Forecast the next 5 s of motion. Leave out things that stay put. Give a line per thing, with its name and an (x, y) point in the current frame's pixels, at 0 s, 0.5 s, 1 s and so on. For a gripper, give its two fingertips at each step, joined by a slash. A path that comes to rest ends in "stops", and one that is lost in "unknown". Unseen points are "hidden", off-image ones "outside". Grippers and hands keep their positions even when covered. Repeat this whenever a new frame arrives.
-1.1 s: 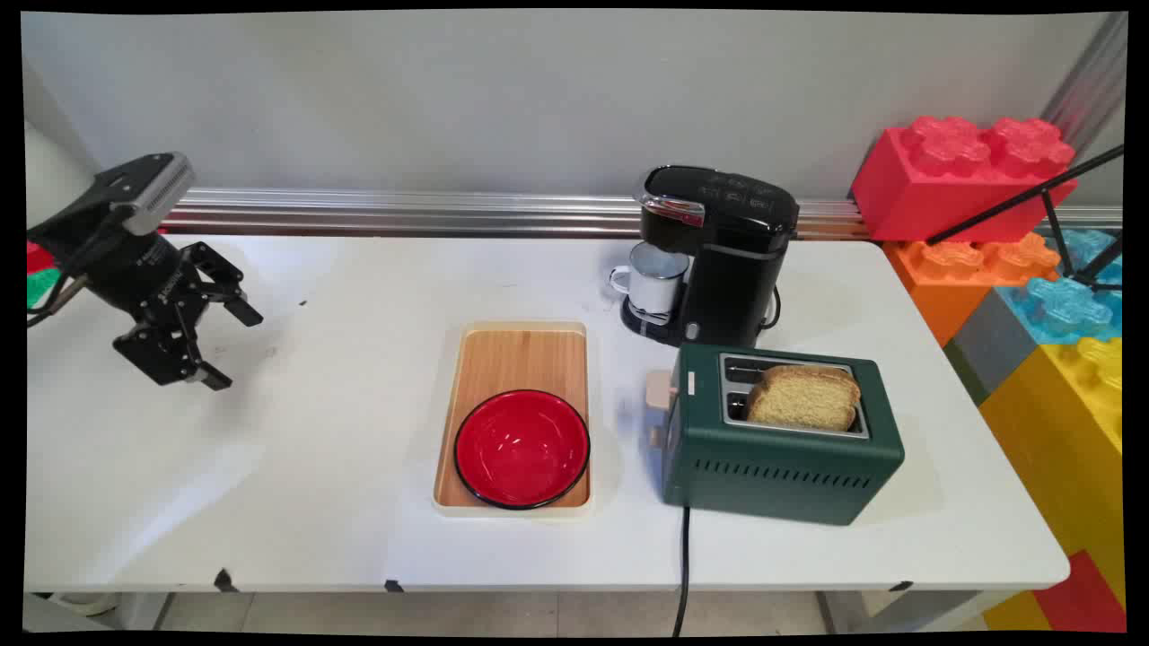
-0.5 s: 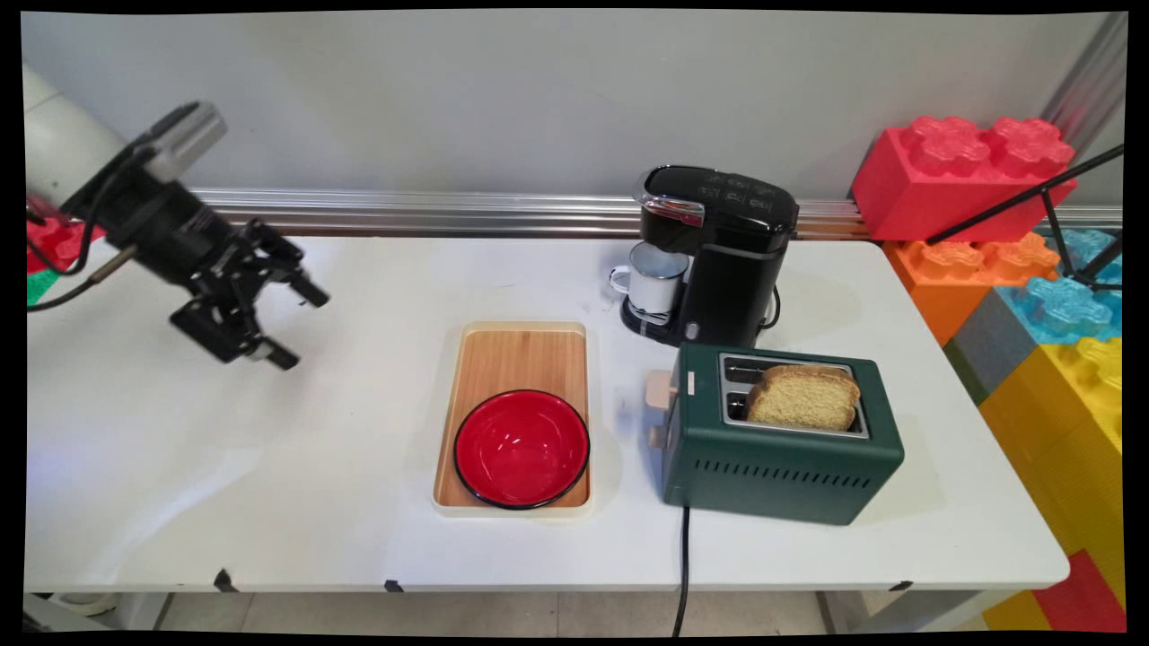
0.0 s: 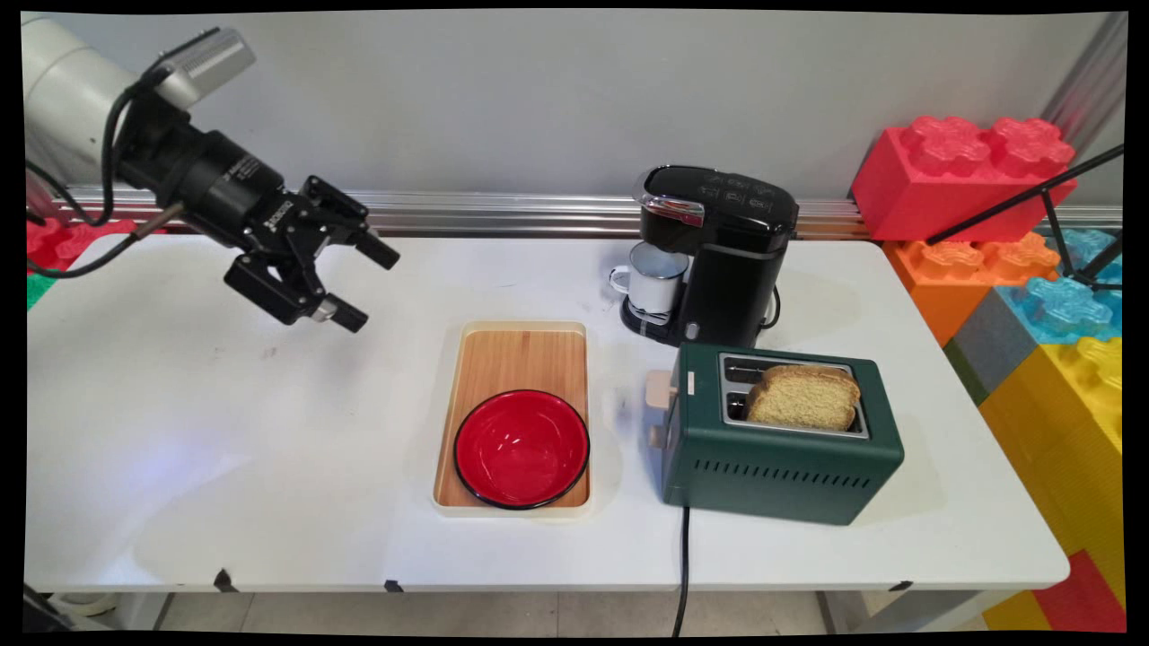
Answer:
beige toaster lever: (659, 389) (659, 389) (659, 389) (659, 389) (659, 389) (659, 389) (659, 389) (658, 393) (656, 403) (654, 411) (653, 416)
black robot gripper: (363, 325)/(395, 260) (404, 308)/(417, 281) (457, 296)/(461, 287) (539, 304)/(543, 295) (602, 333)/(606, 324) (637, 356)/(641, 347) (657, 370)/(661, 361) (667, 382)/(671, 373) (667, 393)/(671, 384) (666, 401)/(670, 392) (666, 406)/(670, 397)

